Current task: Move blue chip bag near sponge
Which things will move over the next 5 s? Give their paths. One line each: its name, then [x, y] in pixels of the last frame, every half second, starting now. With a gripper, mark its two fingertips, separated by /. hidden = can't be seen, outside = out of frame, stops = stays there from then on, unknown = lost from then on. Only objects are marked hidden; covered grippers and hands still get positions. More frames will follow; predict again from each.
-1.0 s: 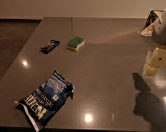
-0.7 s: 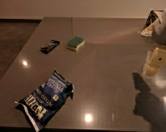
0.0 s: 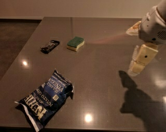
blue chip bag: [46, 98] [46, 98] [46, 98] [46, 98] [46, 98] [46, 98] [48, 99] [54, 93] [66, 74] [74, 60] [79, 55]
robot gripper: [131, 75]/[127, 32] [110, 81]/[103, 39] [91, 91]/[81, 49] [81, 98]/[71, 56] [72, 104]/[64, 61] [67, 107]/[61, 71] [64, 100]/[62, 81] [66, 89]/[66, 82] [77, 72]/[77, 68] [83, 61]/[83, 57] [86, 57]/[87, 53]

